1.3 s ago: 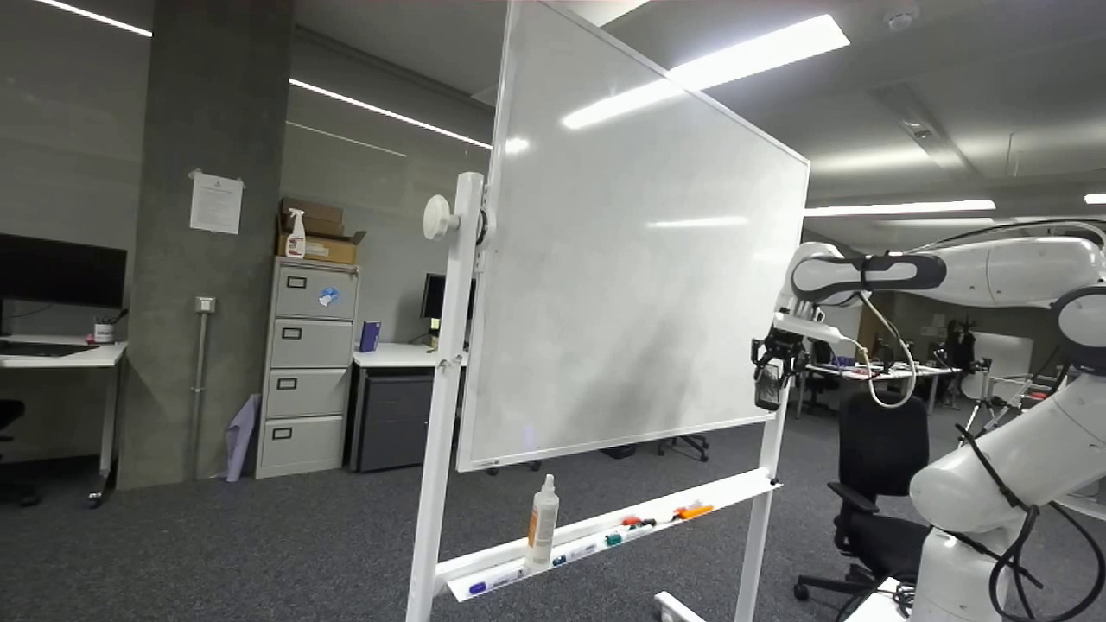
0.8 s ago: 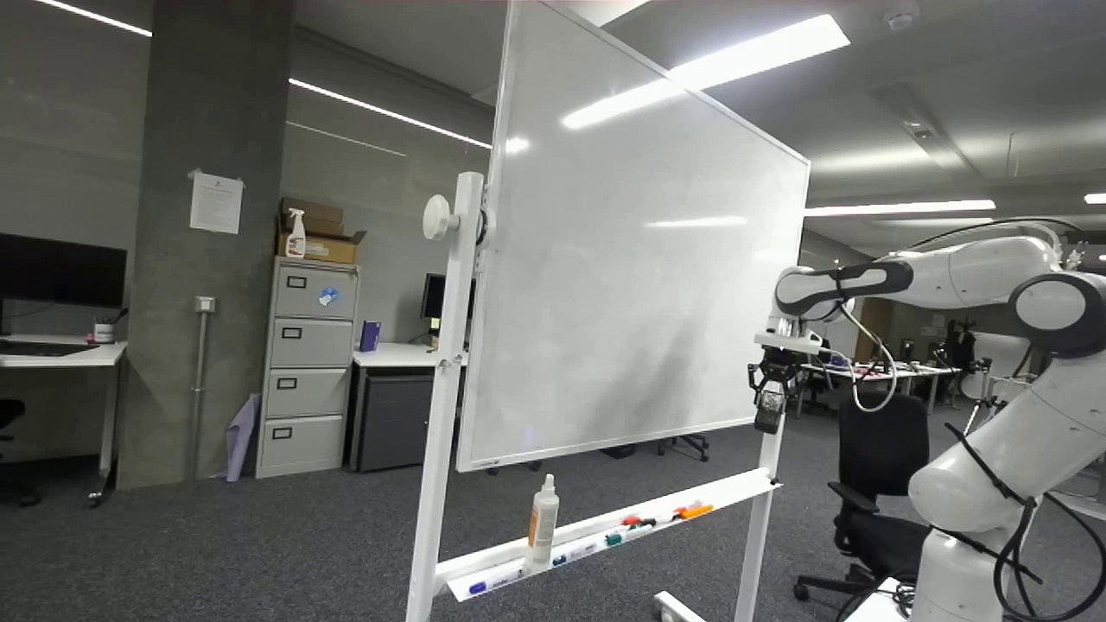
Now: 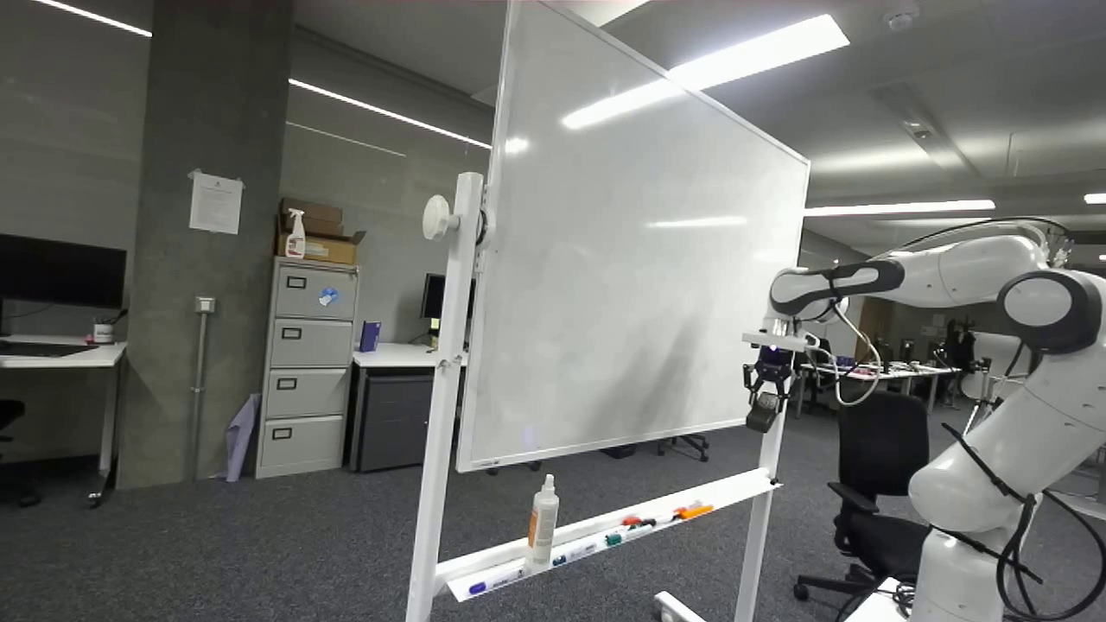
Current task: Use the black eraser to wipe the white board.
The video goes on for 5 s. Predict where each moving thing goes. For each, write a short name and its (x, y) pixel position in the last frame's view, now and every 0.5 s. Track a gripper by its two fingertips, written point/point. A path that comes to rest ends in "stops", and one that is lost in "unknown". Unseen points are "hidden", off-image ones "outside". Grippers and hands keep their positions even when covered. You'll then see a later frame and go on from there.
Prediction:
black eraser: (762, 413) (770, 444) (756, 469) (747, 476) (740, 478) (730, 485) (726, 491) stops
gripper: (775, 414)/(754, 408) (784, 443)/(762, 439) (774, 474)/(755, 469) (758, 479)/(741, 473) (752, 480)/(736, 473) (742, 487)/(727, 478) (739, 491)/(719, 479) (746, 492)/(719, 476) (761, 480)/(733, 464) (810, 469)/(778, 463) (838, 444)/(807, 450)

